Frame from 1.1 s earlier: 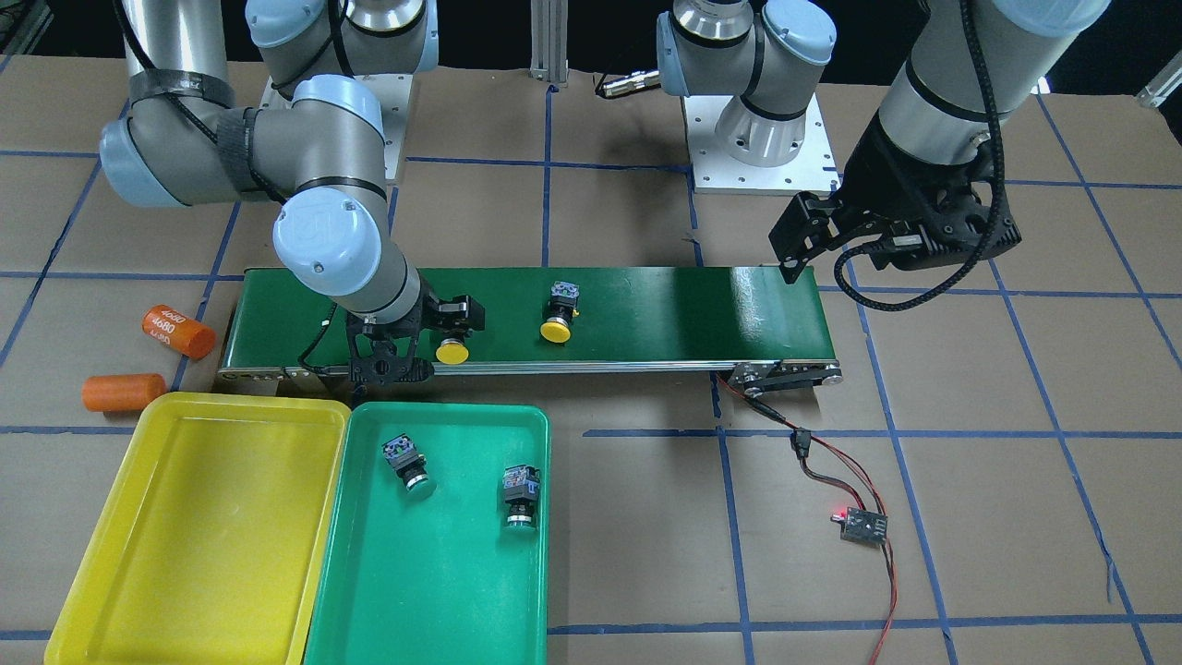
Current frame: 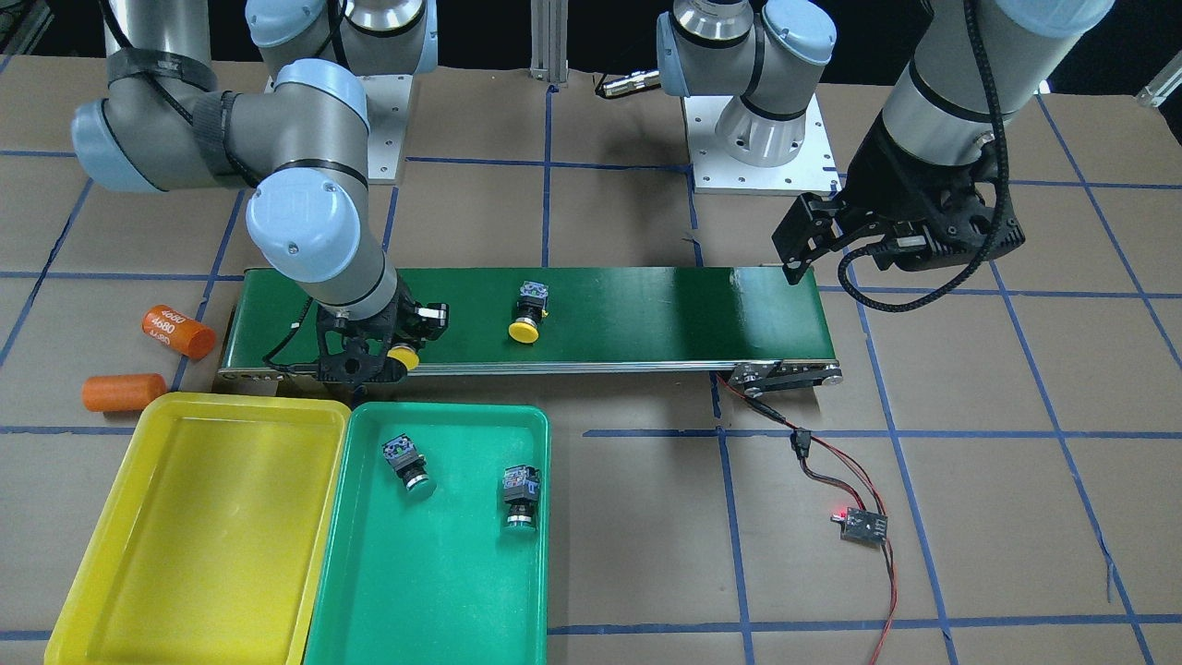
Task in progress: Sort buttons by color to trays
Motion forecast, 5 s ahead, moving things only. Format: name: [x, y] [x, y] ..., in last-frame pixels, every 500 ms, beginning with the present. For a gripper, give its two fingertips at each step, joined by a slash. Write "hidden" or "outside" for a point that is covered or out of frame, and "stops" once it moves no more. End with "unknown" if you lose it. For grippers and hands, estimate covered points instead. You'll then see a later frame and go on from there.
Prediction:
yellow push button: [408, 342] [317, 430] [227, 517] [183, 560] stops
yellow push button: [528, 312] [514, 312] [500, 312] [486, 312] [473, 312] [459, 312] [445, 313] [431, 315] [417, 319] [376, 363] [298, 456]
robot's right gripper: [418, 341]/[395, 340] [285, 427]/[258, 425] [198, 514]/[154, 507] [216, 443]/[135, 430] [371, 337]/[297, 320] [440, 319]/[372, 305] [458, 316]/[394, 303] [461, 312]/[400, 298] [442, 311]/[413, 304] [415, 333]/[386, 325] [300, 435]/[266, 426]

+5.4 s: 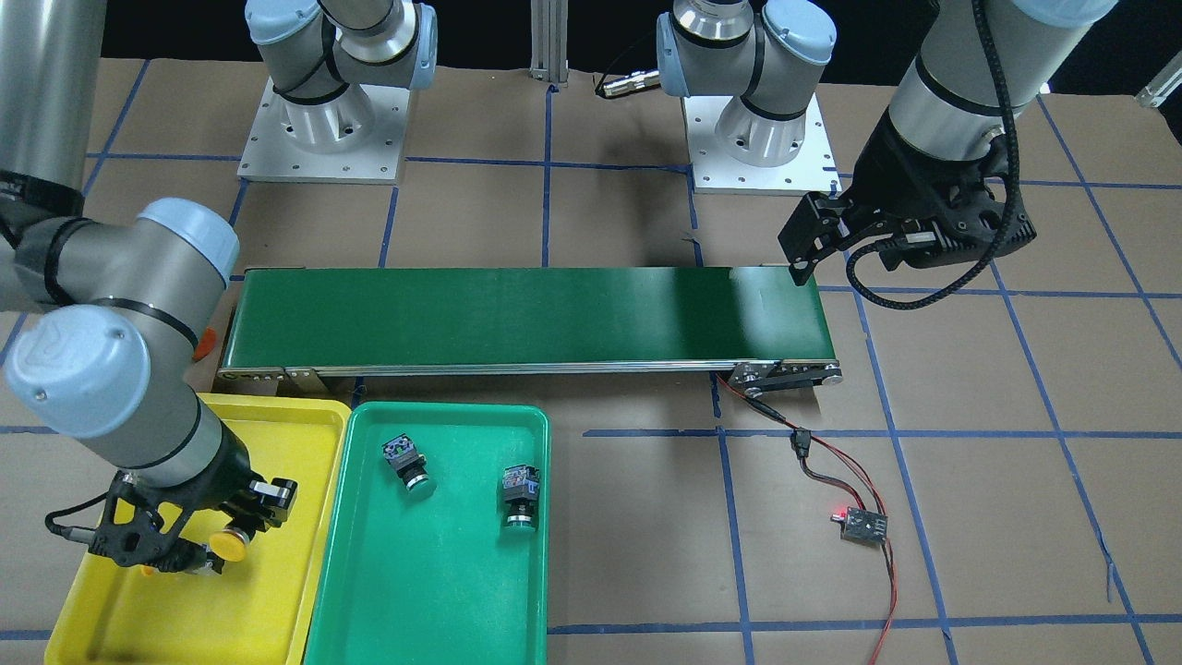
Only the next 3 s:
yellow push button: [240, 526] [270, 550] stops
robot's right gripper: [276, 514]/[242, 507] [283, 506]/[217, 493] [277, 316]/[189, 302] [336, 232]/[248, 223] [341, 227]/[253, 219] [316, 221]/[227, 211] [312, 214]/[224, 204]

